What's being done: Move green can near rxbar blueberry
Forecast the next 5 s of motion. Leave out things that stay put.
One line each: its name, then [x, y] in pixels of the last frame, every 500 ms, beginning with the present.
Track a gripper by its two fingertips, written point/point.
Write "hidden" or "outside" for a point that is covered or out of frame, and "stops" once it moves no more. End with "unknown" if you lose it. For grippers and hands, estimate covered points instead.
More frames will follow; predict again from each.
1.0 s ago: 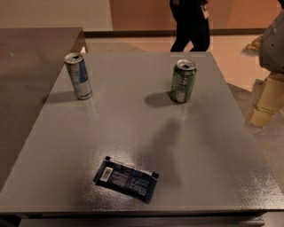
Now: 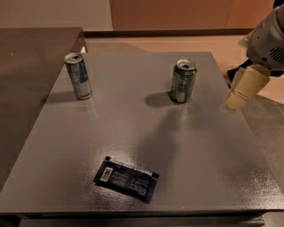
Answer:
green can: [183, 81] [183, 81] [183, 81] [183, 81] [183, 81] [183, 81] [182, 80] [181, 79] [180, 79] [176, 89] [172, 99]
robot gripper: [226, 109]/[239, 43] [209, 94]/[231, 38] [195, 83]/[221, 38] [187, 85]/[211, 44] [180, 87]/[200, 51] [174, 88]/[192, 56] [175, 85]/[187, 59] [175, 82]/[182, 62] [174, 83]/[178, 64] [170, 94]/[174, 72] [166, 105]/[170, 80]

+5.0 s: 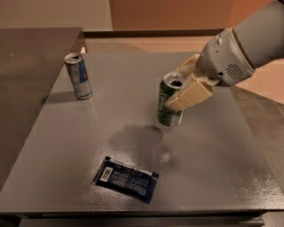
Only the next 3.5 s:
green can: [172, 99] [169, 104] [162, 112] [153, 123] [148, 129] [145, 131] stops
robot gripper: [166, 105]/[170, 80] [164, 110]/[167, 84] [157, 119]/[159, 92] [149, 130]/[149, 101] [143, 137]/[143, 108] [141, 139]/[140, 111] [146, 151]/[142, 101] [152, 162]/[145, 90]

